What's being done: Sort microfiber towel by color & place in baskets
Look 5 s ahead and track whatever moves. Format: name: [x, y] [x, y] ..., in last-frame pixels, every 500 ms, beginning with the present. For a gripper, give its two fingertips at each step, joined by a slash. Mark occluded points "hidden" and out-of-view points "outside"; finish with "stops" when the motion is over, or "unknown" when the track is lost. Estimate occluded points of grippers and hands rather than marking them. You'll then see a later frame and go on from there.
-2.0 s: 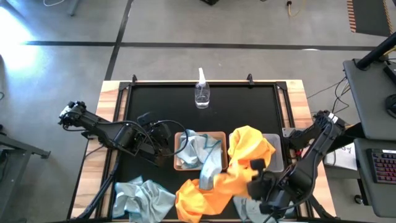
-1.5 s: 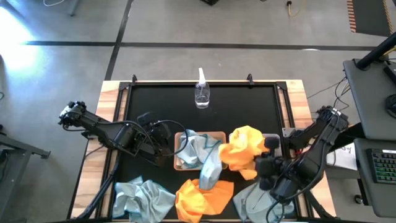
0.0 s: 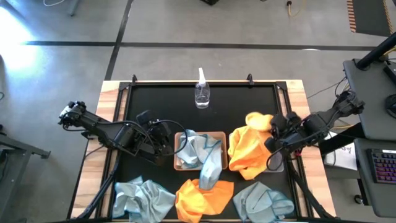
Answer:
orange microfiber towel: [259, 126] [254, 141] [254, 143] [254, 143] [254, 143] [249, 142] [249, 144] stops
right gripper: [270, 129]/[269, 126] [265, 141]/[264, 138] [263, 146]/[262, 142] [263, 147]/[262, 141] [263, 149]/[261, 139] [257, 149]/[256, 136] [255, 145]/[255, 134] [255, 146]/[255, 135] [254, 152]/[254, 140] [255, 164]/[255, 151] [255, 178]/[254, 165]

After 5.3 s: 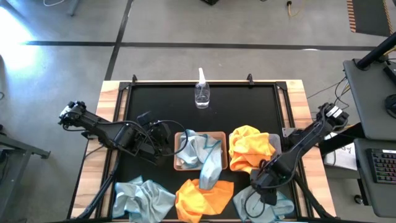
light blue microfiber towel: [262, 203] [262, 203] [261, 203] [259, 203] [258, 203] [248, 205] [232, 192] [215, 173] [209, 146] [197, 122] [197, 128]
right gripper: [255, 185]/[253, 172] [256, 197]/[255, 183] [257, 202]/[254, 189] [255, 198]/[254, 192] [254, 197]/[253, 193] [245, 199]/[244, 196] [231, 180]/[231, 177] [217, 153]/[218, 150] [210, 128]/[211, 125] [203, 111]/[204, 108] [202, 119]/[202, 116]

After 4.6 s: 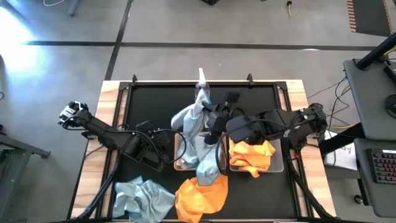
light blue microfiber towel: [194, 116] [198, 132] [198, 137] [198, 142] [199, 145] [199, 147] [200, 148] stops
right gripper: [202, 106]/[203, 103] [202, 124]/[202, 121] [201, 130]/[201, 127] [200, 136]/[200, 132] [201, 140]/[201, 135] [203, 140]/[204, 132] [205, 140]/[206, 130] [208, 147]/[209, 135] [210, 166]/[212, 153] [210, 185]/[211, 172] [206, 187]/[207, 176]

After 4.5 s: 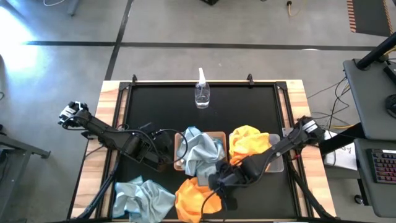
orange microfiber towel with white tag: [201, 198] [201, 198] [200, 198] [200, 198] [200, 198] [199, 198] [202, 185] [203, 164] [210, 153] [223, 150] [231, 150]
left gripper: [168, 151]/[162, 162] [168, 154]/[162, 165] [168, 158]/[161, 168] [168, 160]/[161, 170] stops
right gripper: [210, 185]/[211, 172] [206, 187]/[207, 176] [203, 189]/[202, 179] [201, 188]/[200, 183] [201, 188]/[200, 185] [202, 186]/[201, 183] [202, 176]/[202, 174] [205, 154]/[205, 152] [215, 141]/[216, 138] [230, 131]/[230, 128] [239, 132]/[239, 130]

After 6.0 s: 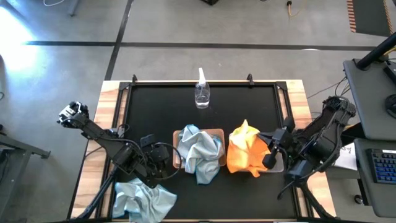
left gripper: [166, 162]/[158, 172] [166, 162]/[158, 172] [166, 162]/[158, 172] [166, 162]/[158, 172] [166, 162]/[158, 172] [166, 162]/[158, 172] [162, 169]/[153, 178] [158, 178]/[146, 187] [154, 188]/[139, 198] [152, 189]/[137, 200] [155, 193]/[137, 203]
right gripper: [257, 136]/[258, 133] [260, 141]/[262, 138] [262, 146]/[263, 143] [260, 150]/[262, 146] [257, 153]/[260, 147] [254, 153]/[257, 147] [246, 164]/[250, 158] [238, 178]/[242, 172] [236, 183]/[238, 177] stops

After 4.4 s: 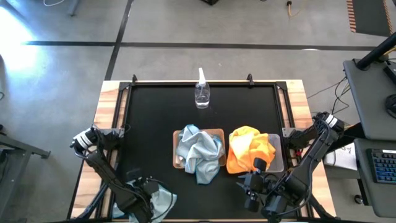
light blue microfiber towel: [143, 200] [143, 200] [143, 200] [143, 200] [143, 200] [143, 200] [143, 200] [144, 199] [152, 191] [165, 179] [178, 167]
left gripper: [152, 188]/[137, 199] [155, 193]/[137, 203] [155, 195]/[137, 204] [153, 195]/[137, 204] [149, 197]/[140, 203] [147, 198]/[142, 201] [146, 198]/[143, 201] [148, 197]/[144, 199] [154, 185]/[152, 188] [163, 167]/[163, 170] [172, 149]/[173, 152]

